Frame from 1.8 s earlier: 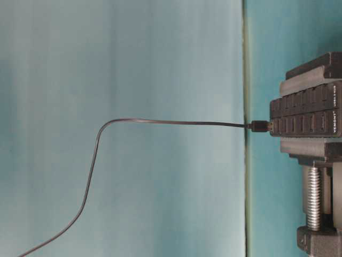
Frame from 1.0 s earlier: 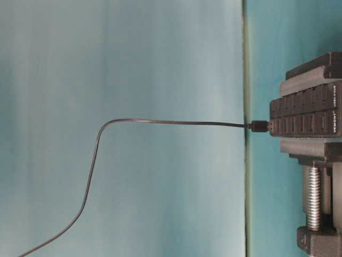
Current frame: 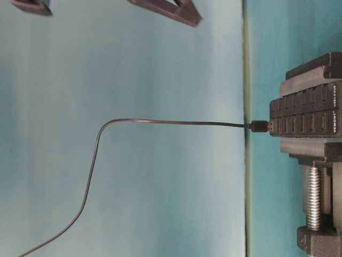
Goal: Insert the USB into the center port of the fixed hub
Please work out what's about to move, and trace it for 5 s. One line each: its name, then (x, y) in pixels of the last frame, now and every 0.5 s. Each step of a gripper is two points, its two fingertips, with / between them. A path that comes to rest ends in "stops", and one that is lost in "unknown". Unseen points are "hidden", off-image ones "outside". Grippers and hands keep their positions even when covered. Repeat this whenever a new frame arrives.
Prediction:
black USB plug with cable: (260, 126) (260, 126) (260, 126) (260, 126) (260, 126) (260, 126) (260, 126) (260, 126) (260, 125) (249, 125) (234, 123)
robot's right gripper: (195, 22)/(195, 22) (214, 61)/(214, 61) (226, 94)/(226, 94) (232, 100)/(232, 100) (249, 111)/(229, 109) (253, 131)/(231, 125) (257, 137)/(235, 131) (248, 137)/(242, 135) (249, 135)/(247, 134) (241, 133)/(238, 132) (216, 130)/(214, 129)

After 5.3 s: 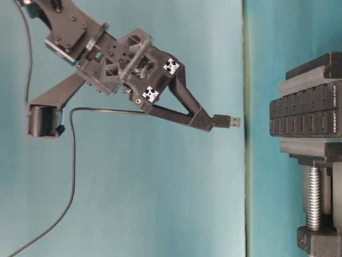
black USB plug with cable: (225, 122) (228, 120) (252, 120) (271, 124) (273, 126) (276, 127) (279, 127) (280, 126) (281, 126) stops
robot's right gripper: (208, 130)/(206, 130) (210, 130)/(208, 130) (231, 131)/(229, 131) (256, 137)/(253, 136) (259, 138)/(256, 137) (260, 143)/(257, 142) (264, 142)/(261, 141) (268, 140)/(265, 139) (271, 137)/(268, 137) (276, 137)/(273, 136) (283, 131)/(281, 130)

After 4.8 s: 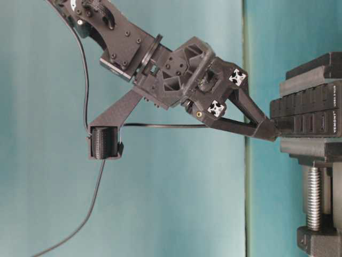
robot's right gripper: (283, 131)/(280, 130) (284, 130)/(281, 129) (285, 130)/(282, 129) (288, 132)/(281, 130) (303, 129)/(274, 121) (296, 134)/(269, 125) (279, 136)/(255, 127) (253, 110)/(233, 106) (245, 105)/(227, 103) (243, 101)/(225, 100) (241, 99)/(224, 99)

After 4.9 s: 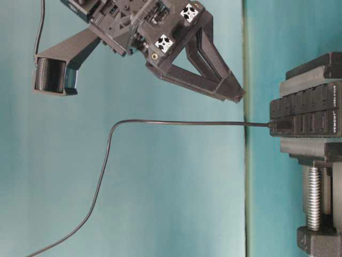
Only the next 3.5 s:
robot's right gripper: (242, 99)/(225, 99) (236, 97)/(220, 97) (236, 96)/(220, 96) (236, 95)/(220, 96) (239, 94)/(222, 95) stops

